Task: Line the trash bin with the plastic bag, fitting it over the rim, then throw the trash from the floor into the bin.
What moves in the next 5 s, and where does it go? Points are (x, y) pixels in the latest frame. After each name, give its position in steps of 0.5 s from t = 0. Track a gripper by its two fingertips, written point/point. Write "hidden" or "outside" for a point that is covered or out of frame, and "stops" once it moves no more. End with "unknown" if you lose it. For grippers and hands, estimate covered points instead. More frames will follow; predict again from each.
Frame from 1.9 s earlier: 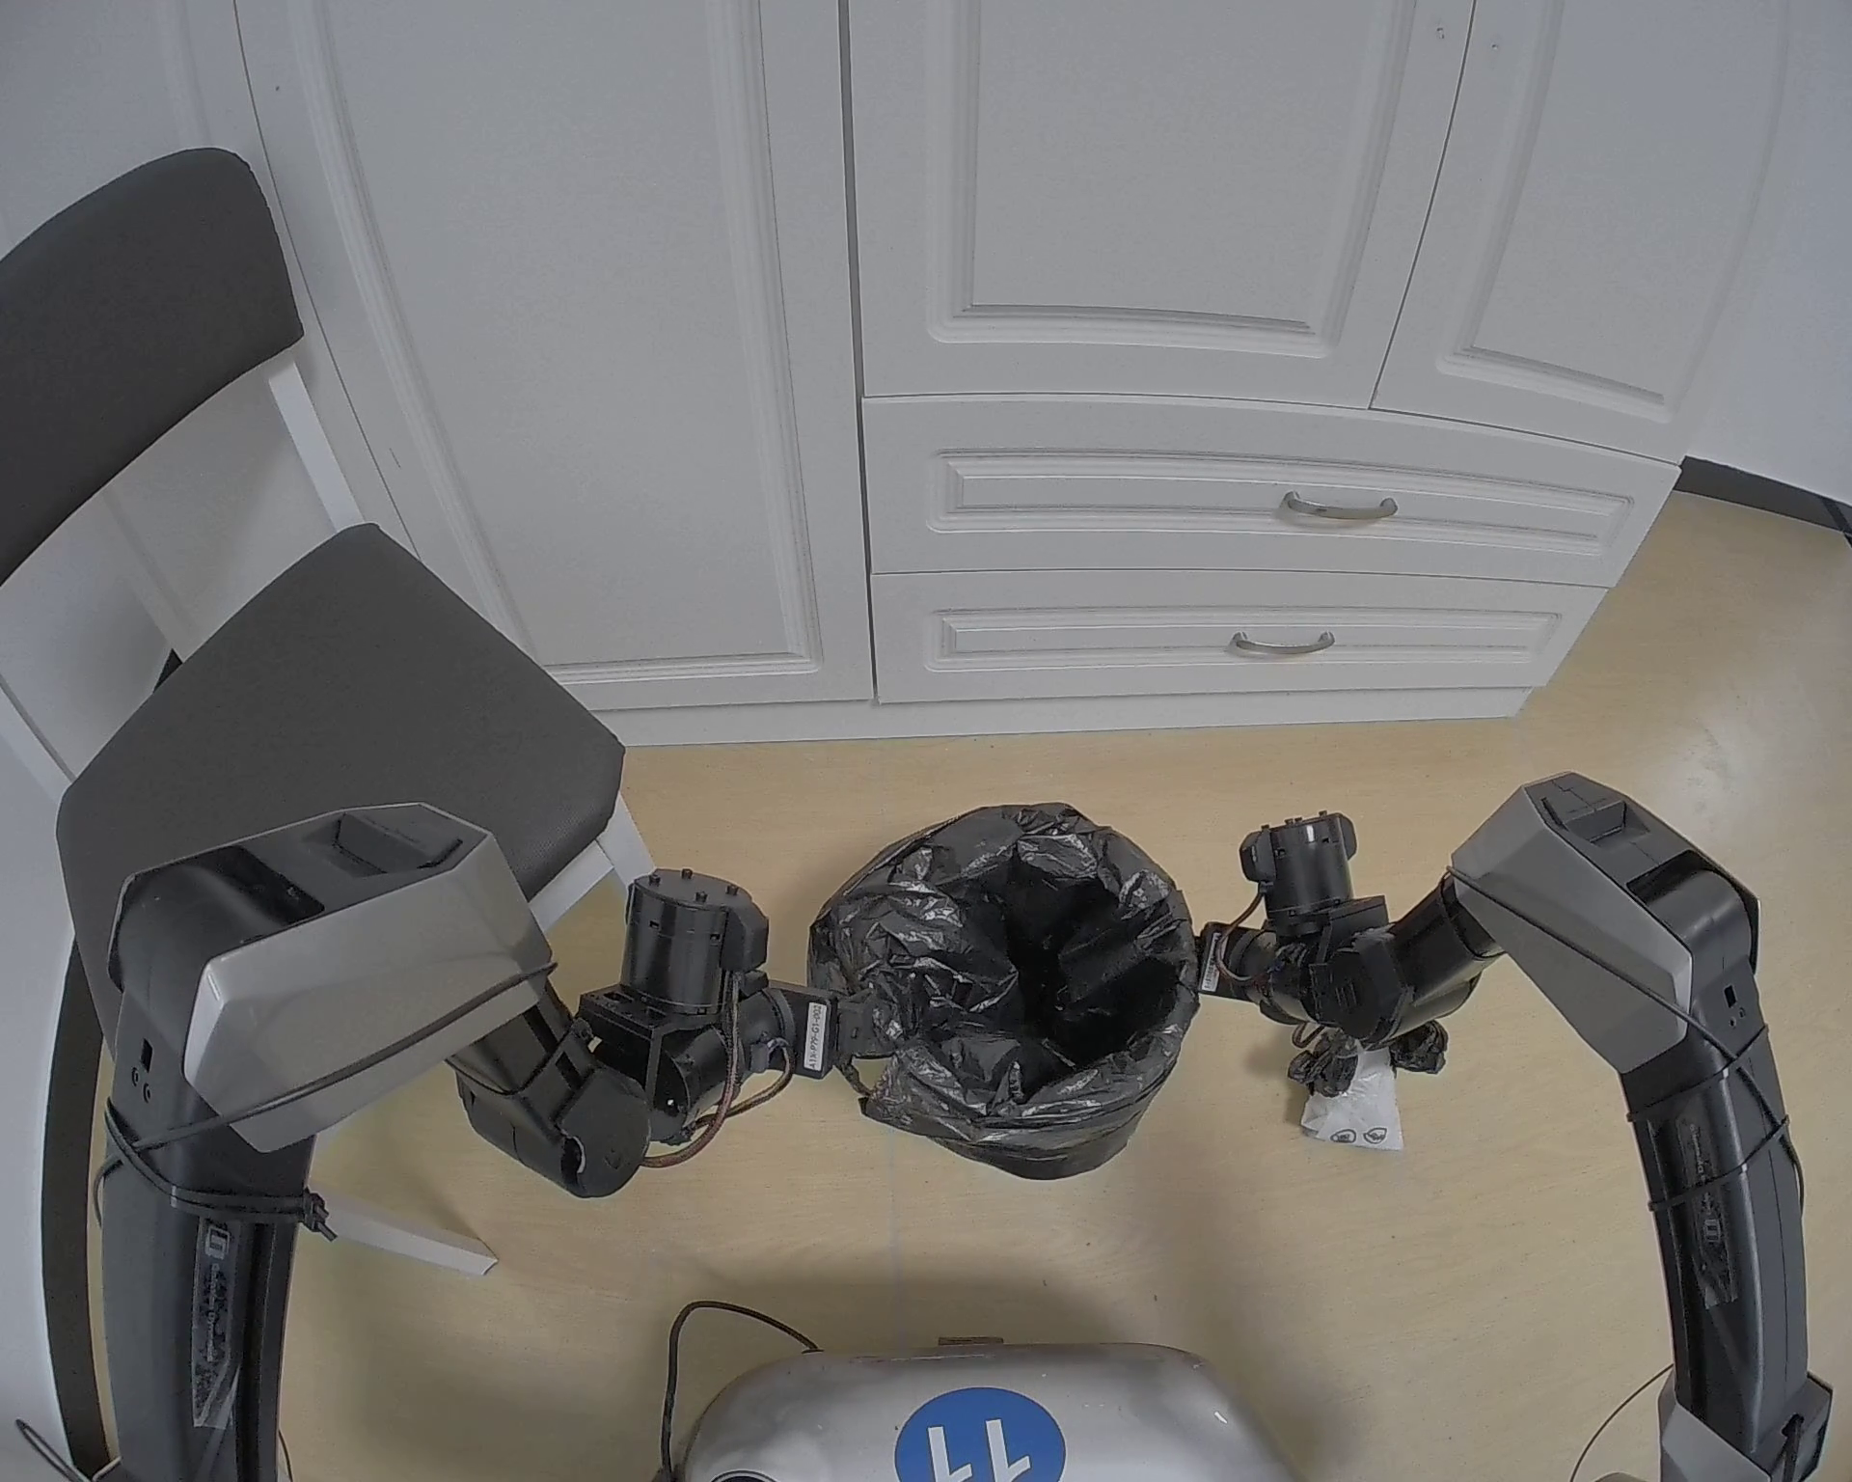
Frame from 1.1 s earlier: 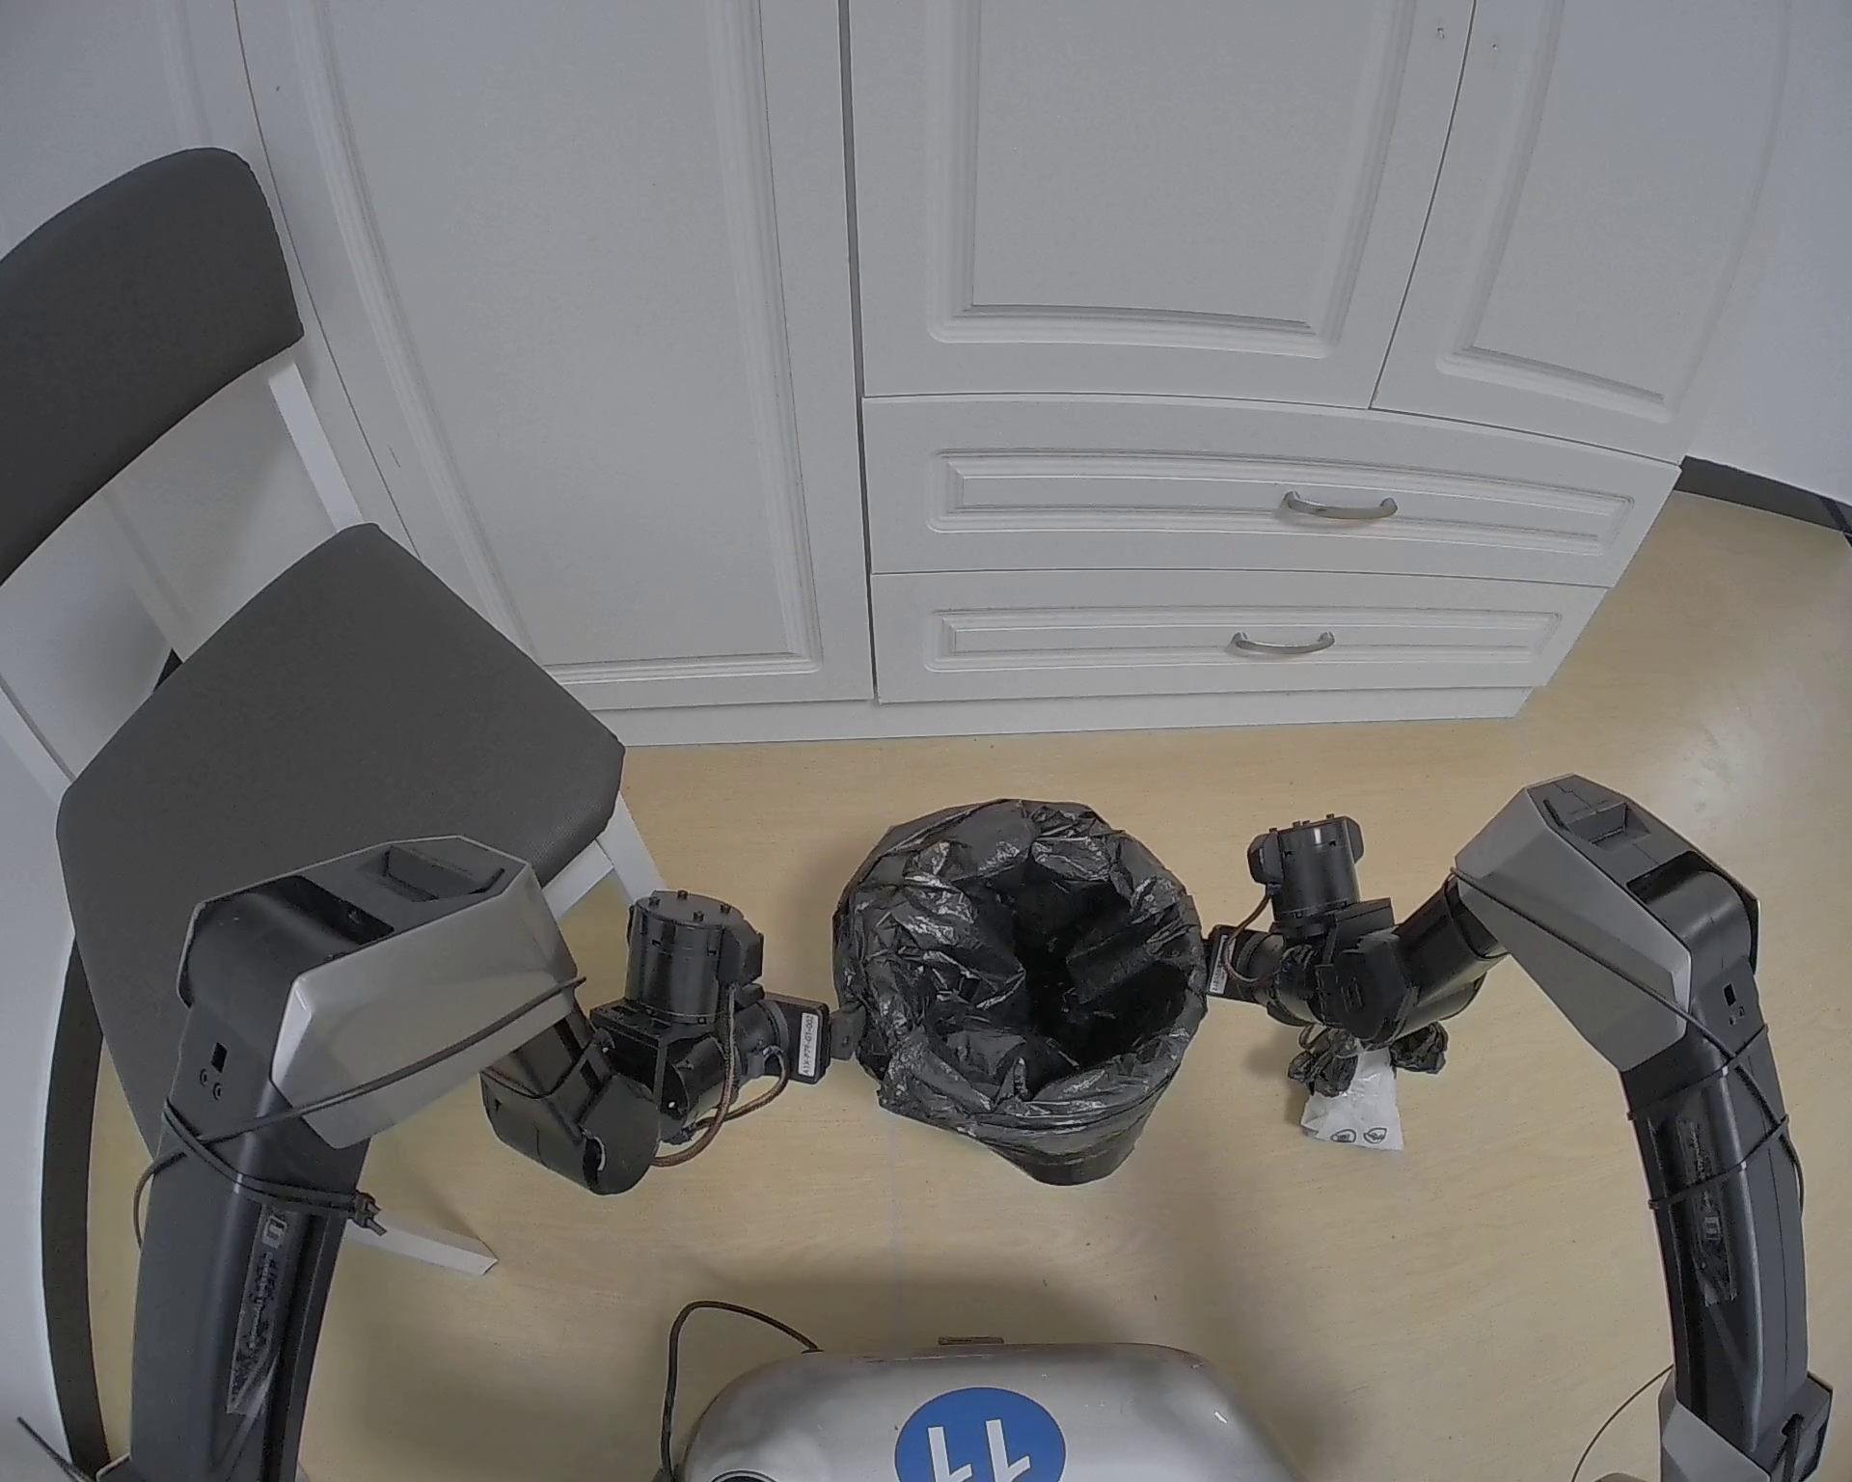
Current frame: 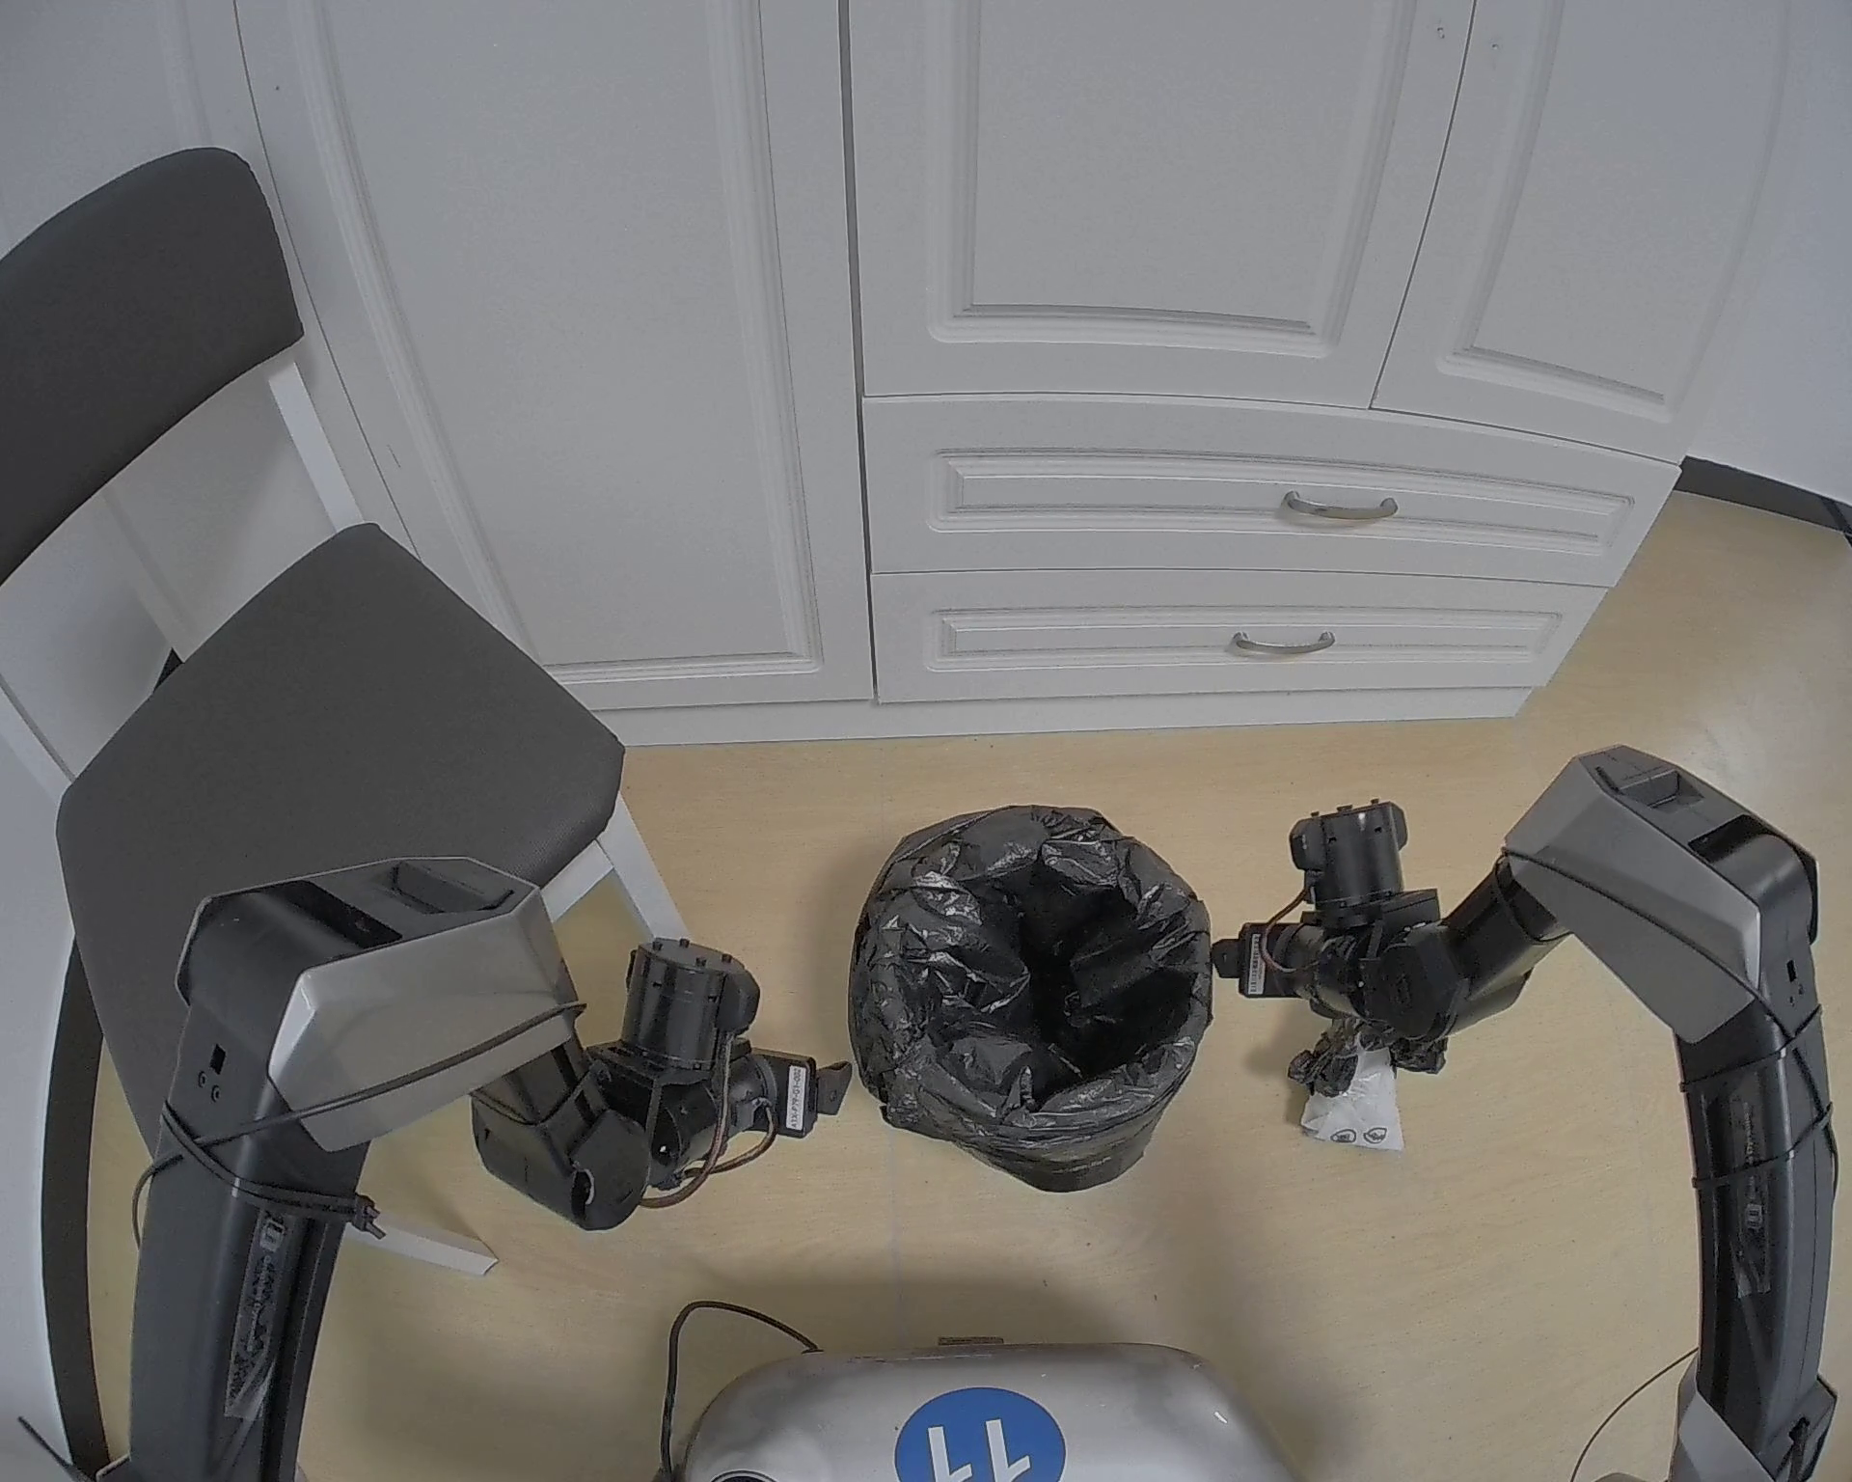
robot's left gripper: (719, 1053)/(842, 1074) (745, 1006)/(882, 1045) (751, 984)/(896, 1038) (738, 949)/(889, 1000) (747, 925)/(901, 976) (750, 924)/(908, 973) (750, 921)/(909, 971) (723, 910)/(888, 962) (674, 936)/(852, 1008) (600, 978)/(781, 1051) (544, 1000)/(725, 1073)
robot's right gripper: (1222, 950)/(1334, 949) (1292, 894)/(1403, 883) (1192, 907)/(1317, 879) (1062, 929)/(1177, 887) (1055, 969)/(1061, 966) (973, 1023)/(979, 1021) (908, 1015)/(915, 1014) (1092, 884)/(1099, 883) (1299, 840)/(1394, 831) (1354, 908)/(1439, 908) (1361, 994)/(1446, 993)

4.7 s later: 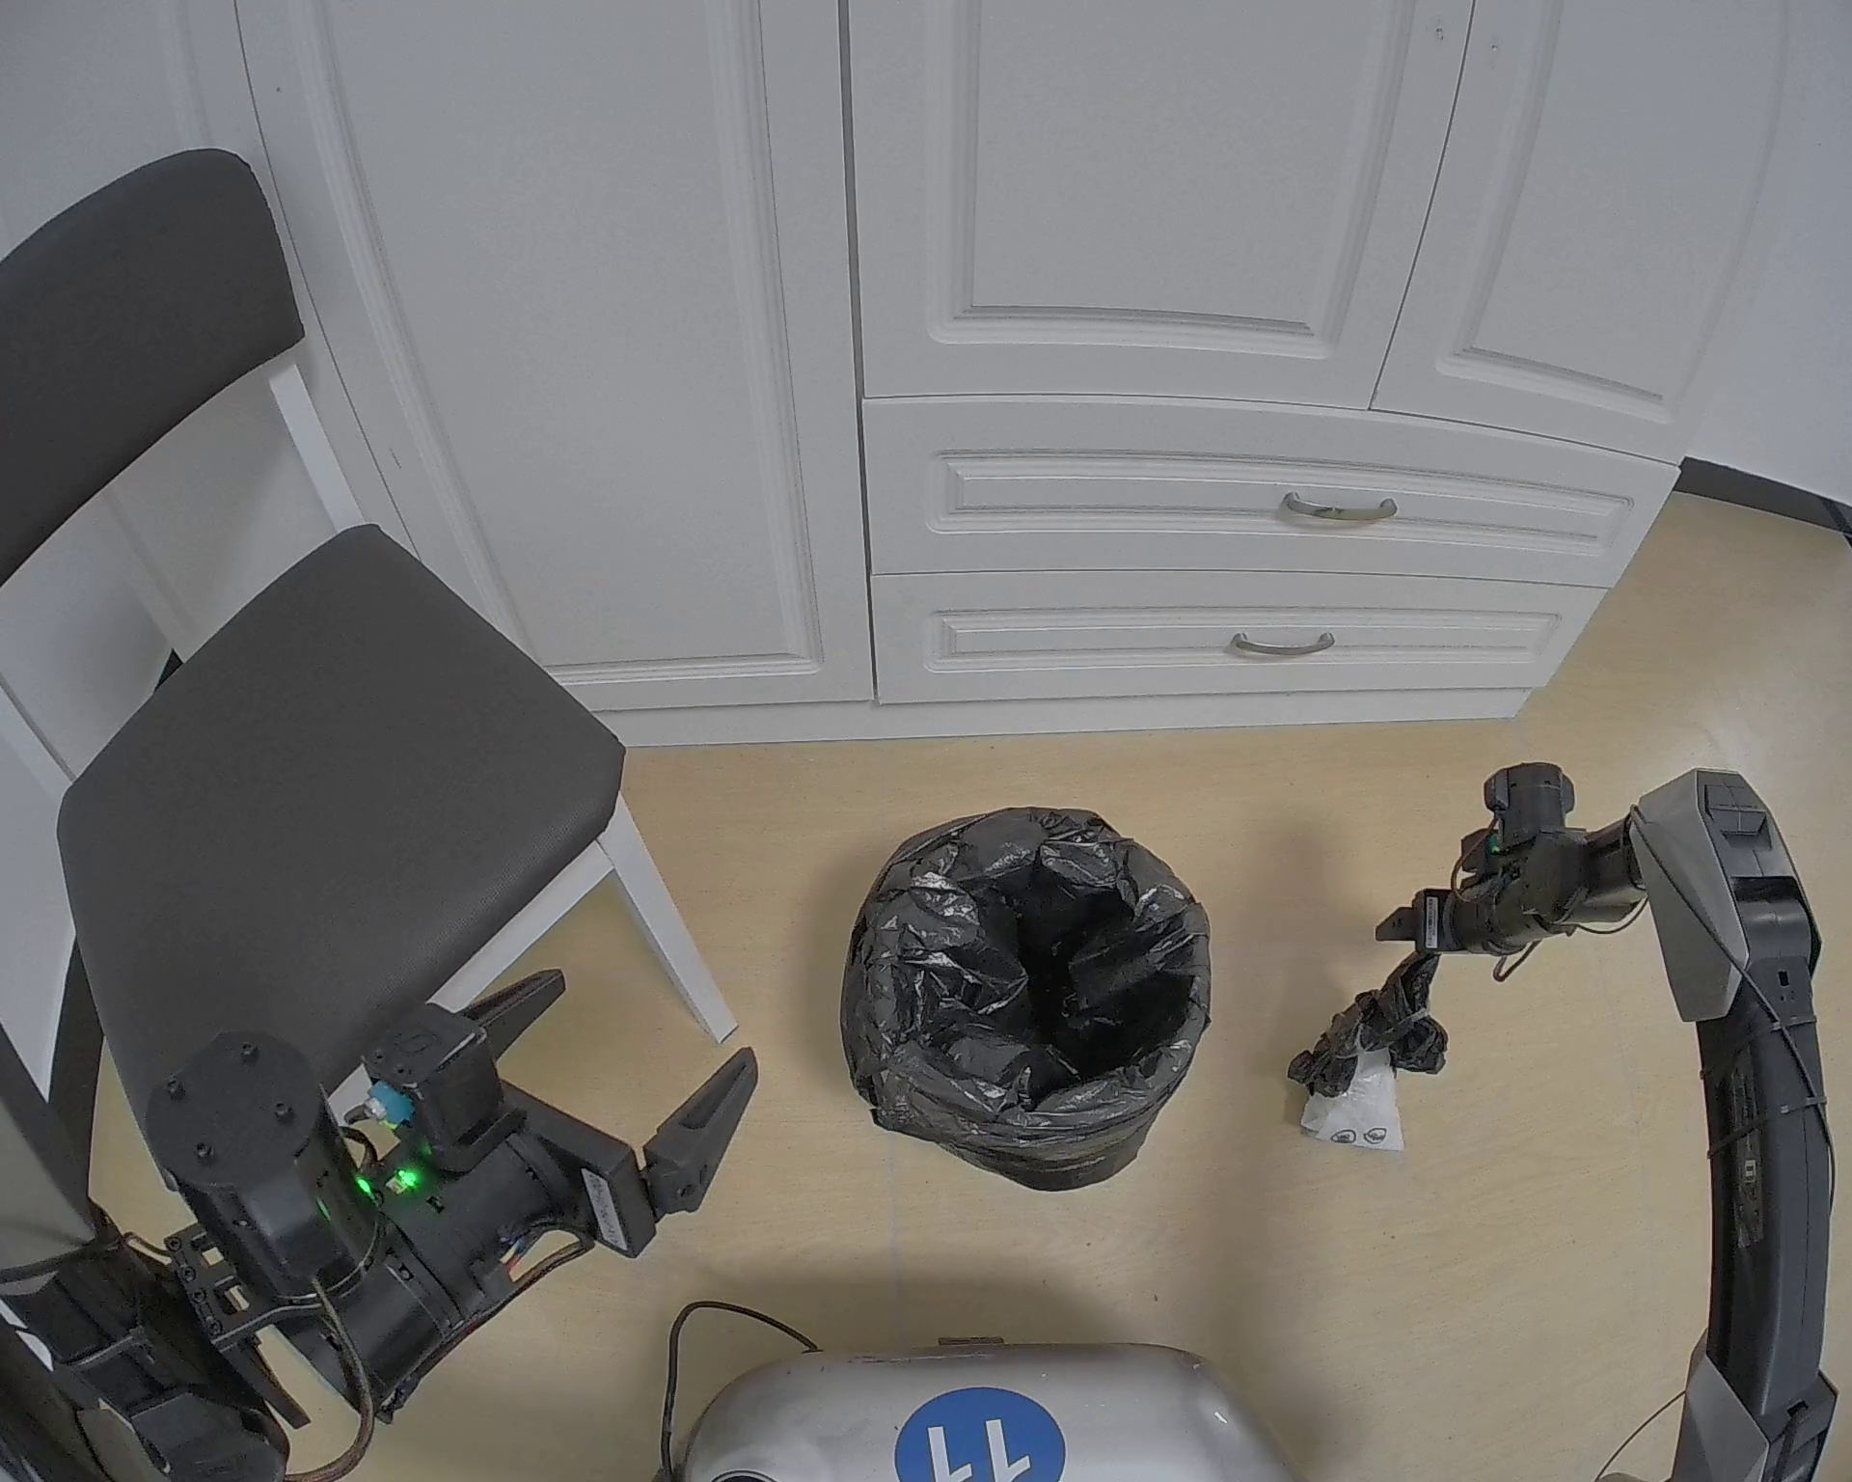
crumpled black and white trash: (1366, 1057) (1366, 1057) (1366, 1042) (1388, 927) (1308, 743) (1123, 818) (1042, 928) (1044, 951) (1059, 975) stops
robot's left gripper: (562, 994)/(744, 1070) (542, 1002)/(723, 1075) (544, 1003)/(725, 1076) (542, 998)/(723, 1070) (535, 971)/(718, 1044) (521, 929)/(707, 1005) stops
robot's right gripper: (1382, 935)/(1466, 937) (1331, 1021)/(1417, 1016) (1345, 1053)/(1360, 1051) (1388, 924)/(1394, 924) (1354, 711)/(1362, 709) (1060, 864)/(1071, 858) (1023, 936)/(1033, 931) (1019, 962)/(1028, 958) (1055, 972)/(1063, 969) (1057, 986)/(1066, 983) (1038, 1003)/(1047, 1000)

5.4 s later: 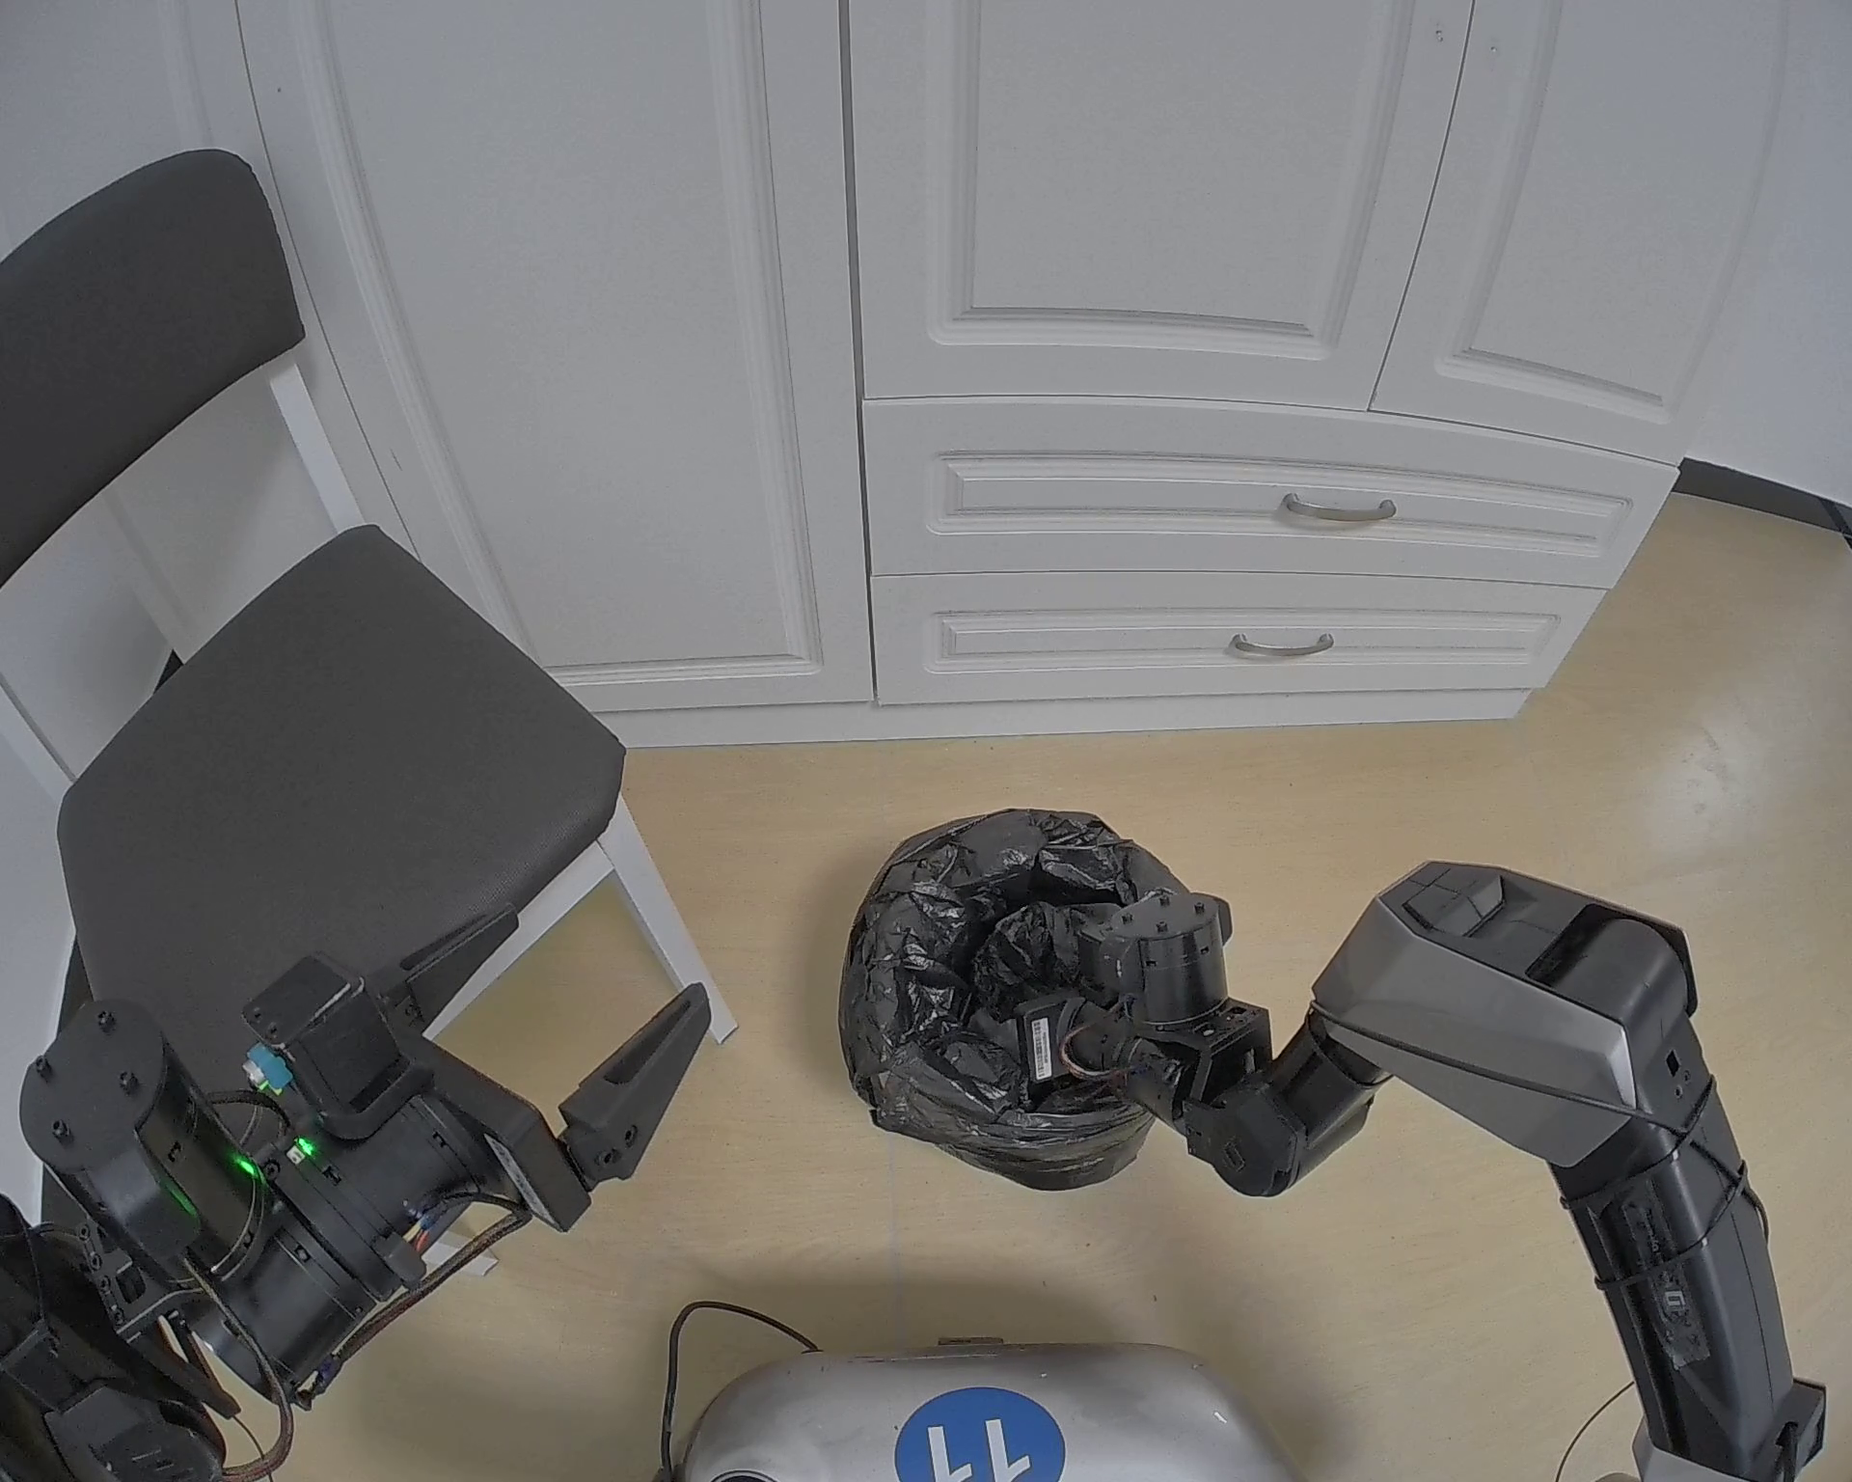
robot's left gripper: (514, 930)/(696, 1009) (516, 932)/(698, 1011) (516, 934)/(697, 1013) (504, 925)/(690, 1018) (421, 870)/(609, 967) (290, 801)/(474, 884) outside/(144, 664) outside outside outside (34, 1224)/(161, 1271)
robot's right gripper: (1030, 986)/(1050, 980) (979, 999)/(1098, 963) (981, 986)/(1104, 947) (1037, 951)/(1167, 897) (1198, 919)/(1331, 870) (1338, 945)/(1473, 914) (1631, 710)/(1750, 716) outside outside (1839, 1150)/outside (1775, 1209)/outside

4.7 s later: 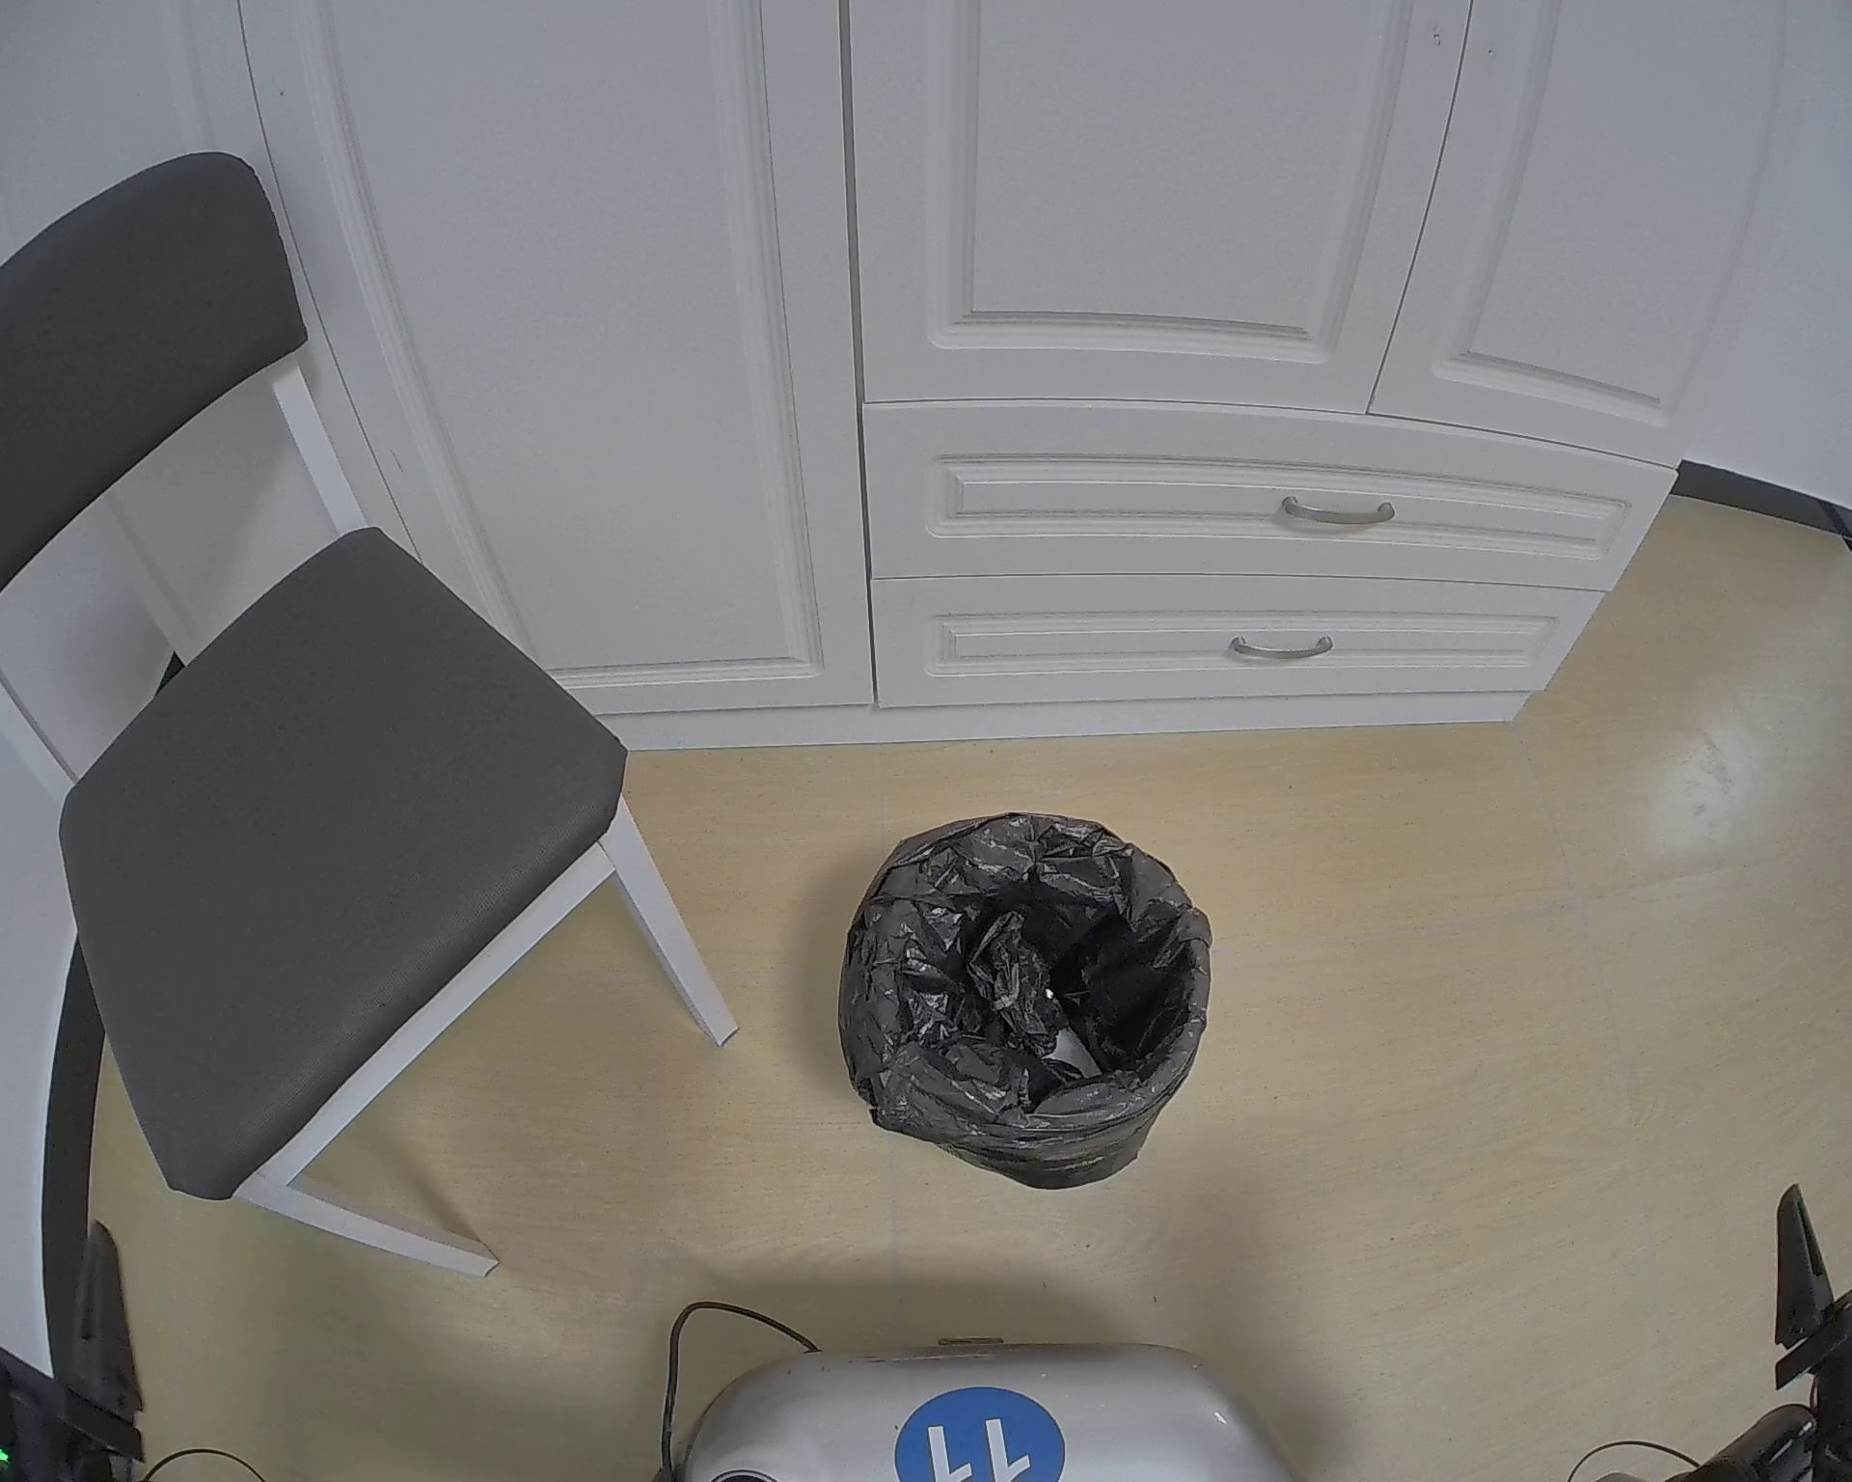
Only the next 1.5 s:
robot's left gripper: outside/(98, 1228) (74, 1246)/(207, 1308) stops
robot's right gripper: (1792, 1193)/outside (1758, 1225)/(1842, 1180) (1714, 1271)/(1816, 1202) (1721, 1265)/(1820, 1199)

